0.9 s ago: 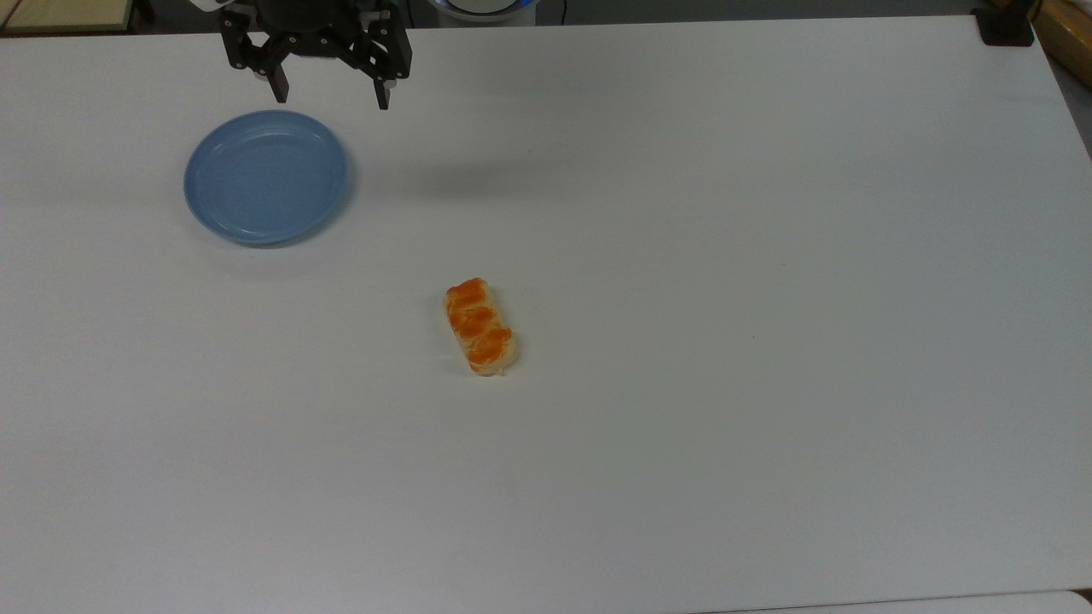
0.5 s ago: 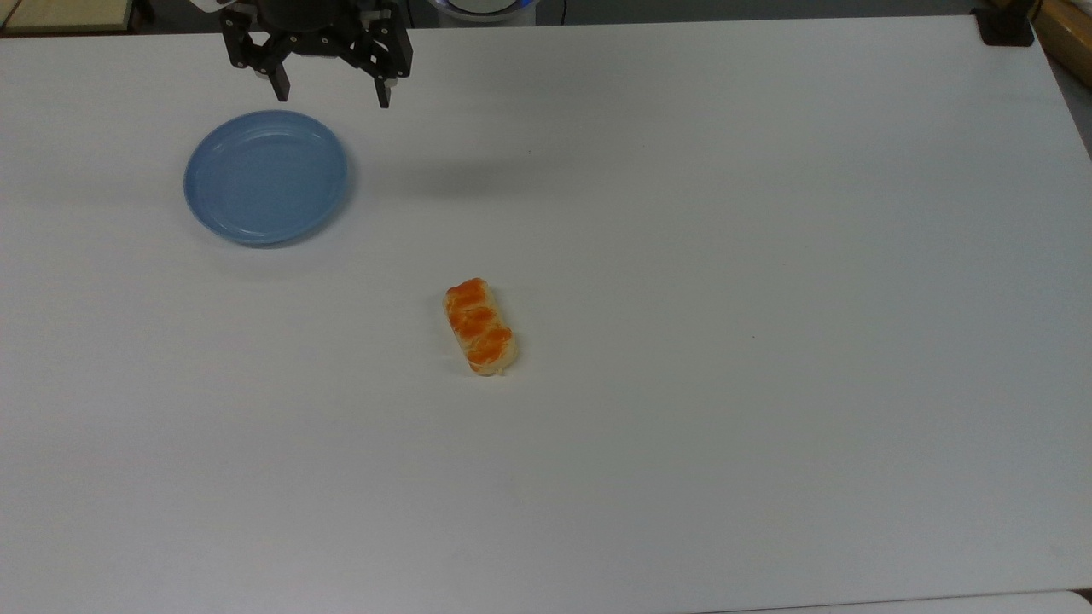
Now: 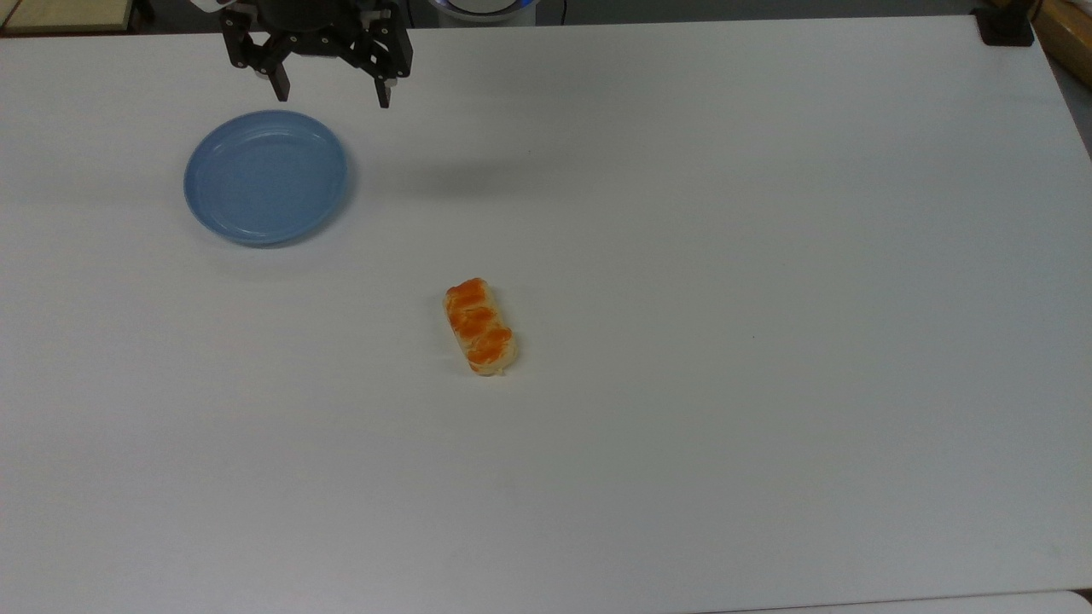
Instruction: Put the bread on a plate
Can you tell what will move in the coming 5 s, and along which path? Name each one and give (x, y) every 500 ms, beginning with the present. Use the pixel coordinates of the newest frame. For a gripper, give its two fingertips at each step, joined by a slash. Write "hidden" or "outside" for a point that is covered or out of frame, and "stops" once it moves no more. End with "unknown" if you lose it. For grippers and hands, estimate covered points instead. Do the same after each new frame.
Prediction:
toasted bread roll: (481, 327) (481, 327) (481, 327) (481, 327) (481, 327) (481, 327) (481, 328) (483, 331) (453, 301) (376, 214) (306, 172)
gripper: (288, 94)/(380, 100) (289, 93)/(381, 99) (290, 93)/(381, 99) (340, 145)/(430, 145) (389, 242)/(472, 235) (421, 293)/(497, 280) (440, 324)/(510, 311) (459, 332)/(492, 325) (440, 312)/(471, 307) (353, 207)/(390, 203) (289, 161)/(324, 160)

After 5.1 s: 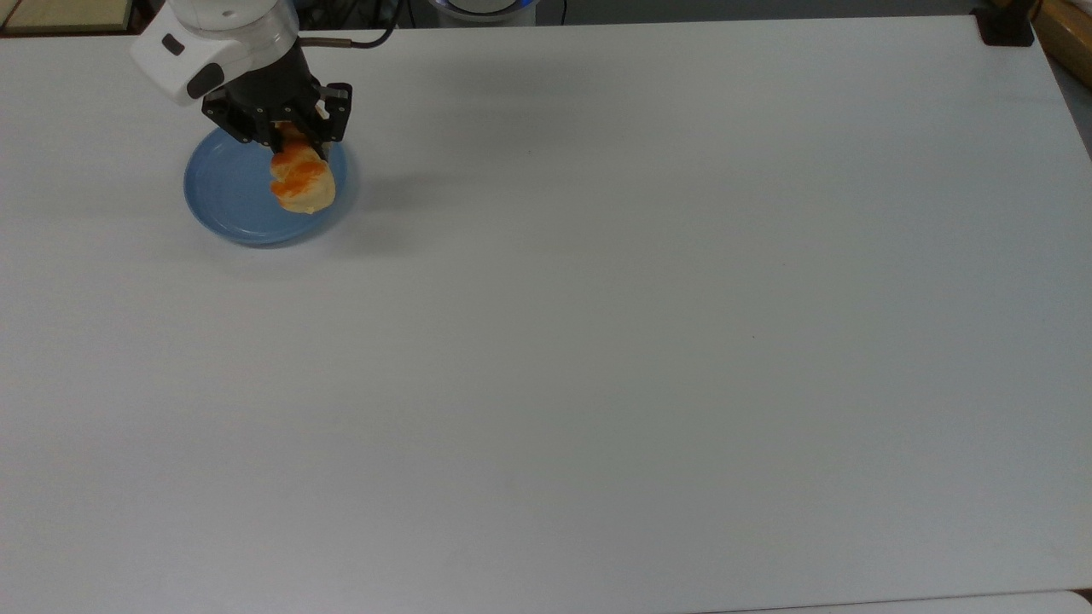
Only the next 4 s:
toasted bread roll: (299, 167) (273, 163) (252, 164) (264, 182) (271, 181) stops
gripper: (287, 159)/(322, 159) (258, 152)/(292, 154) (242, 160)/(274, 163) (246, 174)/(287, 177) (229, 172)/(301, 177) (204, 143)/(283, 151) (217, 107)/(306, 116) (315, 127)/(405, 133) (365, 133)/(455, 136)

